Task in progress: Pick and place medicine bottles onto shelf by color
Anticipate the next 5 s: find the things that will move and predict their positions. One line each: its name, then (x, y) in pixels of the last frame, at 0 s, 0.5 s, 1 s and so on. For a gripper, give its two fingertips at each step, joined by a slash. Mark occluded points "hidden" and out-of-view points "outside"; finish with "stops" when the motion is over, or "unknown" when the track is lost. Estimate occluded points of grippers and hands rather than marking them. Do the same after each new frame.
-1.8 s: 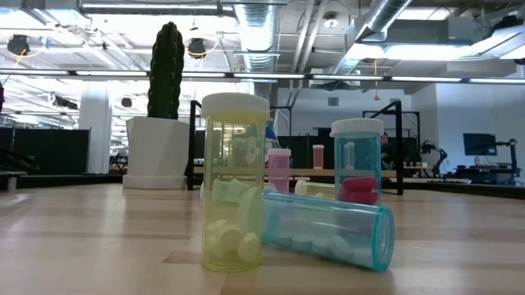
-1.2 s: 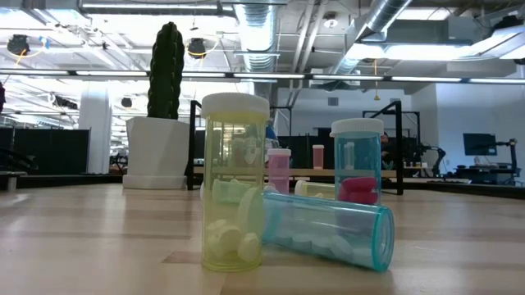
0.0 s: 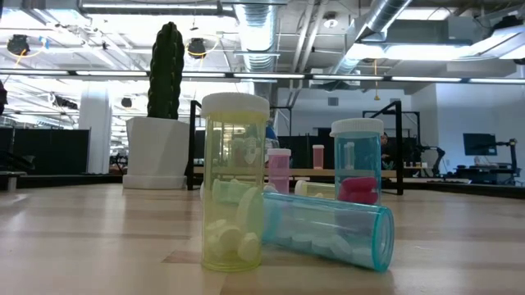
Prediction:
robot's left gripper: outside outside outside outside outside outside outside outside (307, 29)/(312, 21) (312, 22)/(315, 14) (321, 0)/outside
robot's right gripper: outside outside outside outside outside outside outside outside outside outside/(317, 1) outside

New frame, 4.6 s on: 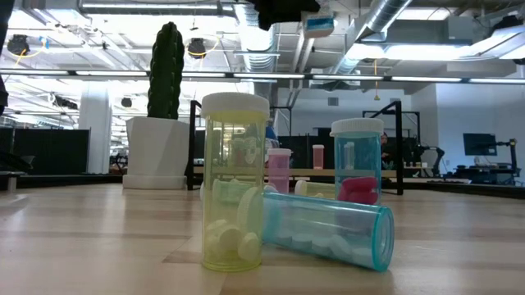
white bottle with blue label: (317, 15) (322, 2) (325, 7) (346, 10) (337, 36) (310, 80) (293, 122) (287, 145) (283, 150) (282, 153) (279, 154)
robot's left gripper: (314, 17)/(317, 10) outside (317, 8)/outside (291, 49)/(304, 34) (238, 30)/(248, 13) outside stops
robot's right gripper: outside/(315, 2) outside outside/(319, 1) (344, 0)/(344, 10) (343, 15)/(347, 23) (302, 74)/(309, 81) (285, 112)/(295, 117) (276, 132)/(286, 136) (273, 136)/(284, 141) (274, 141)/(285, 145) (272, 147)/(283, 150)

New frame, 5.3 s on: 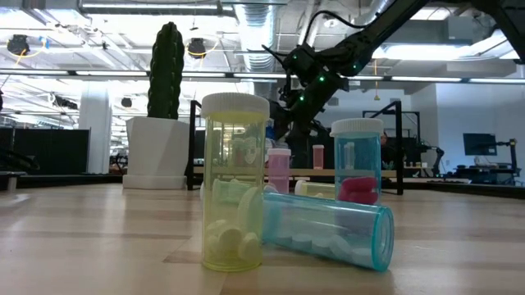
robot's right gripper: (268, 142)/(280, 146) (264, 129)/(279, 133) (273, 113)/(287, 118) (311, 62)/(321, 75) (317, 110)/(326, 122) (308, 160)/(322, 168) (320, 185)/(334, 188) (323, 184)/(337, 186) (316, 160)/(334, 168) (310, 182)/(331, 190) (310, 207)/(327, 209)

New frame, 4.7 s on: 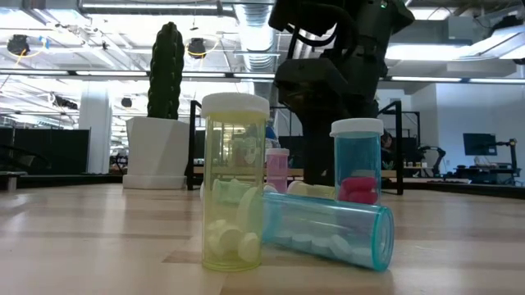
yellow pill bottle: (314, 193) (313, 193) (318, 168) hidden hidden hidden hidden hidden hidden hidden hidden
robot's right gripper: (309, 182)/(330, 190) (312, 211)/(327, 212) (324, 173)/(332, 177) (281, 15)/(288, 30) outside outside outside outside outside outside outside

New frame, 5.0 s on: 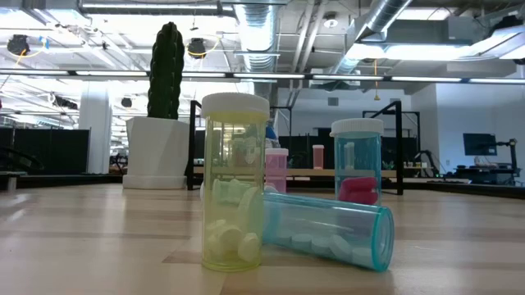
yellow pill bottle: hidden hidden (295, 0) (294, 0) (293, 0) (291, 0) (313, 24) (336, 73) (335, 128) (329, 145) (328, 148)
robot's left gripper: outside outside outside outside outside outside outside (289, 11)/outside (244, 7)/outside (215, 1)/outside (213, 9)/outside
robot's right gripper: outside outside outside outside outside/(305, 1) outside outside/(314, 12) (330, 64)/(338, 72) (327, 127)/(333, 130) (322, 143)/(329, 145) (323, 143)/(327, 144)

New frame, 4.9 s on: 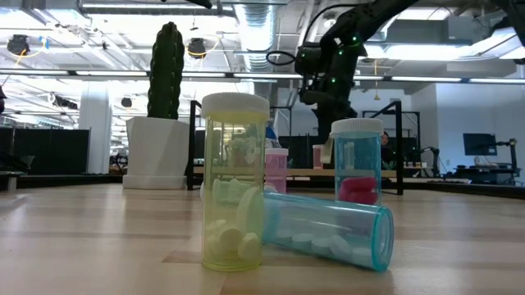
yellow pill bottle: (328, 147) (330, 148) (327, 147) (329, 149) (327, 149) (326, 150) (342, 151) (352, 152) stops
robot's right gripper: (322, 143)/(327, 144) (323, 143)/(326, 144) (323, 143)/(324, 143) (325, 146)/(325, 146) (325, 147)/(323, 146) (324, 147)/(322, 146) (336, 149)/(335, 149) (353, 150)/(352, 151) (345, 148)/(345, 150) stops

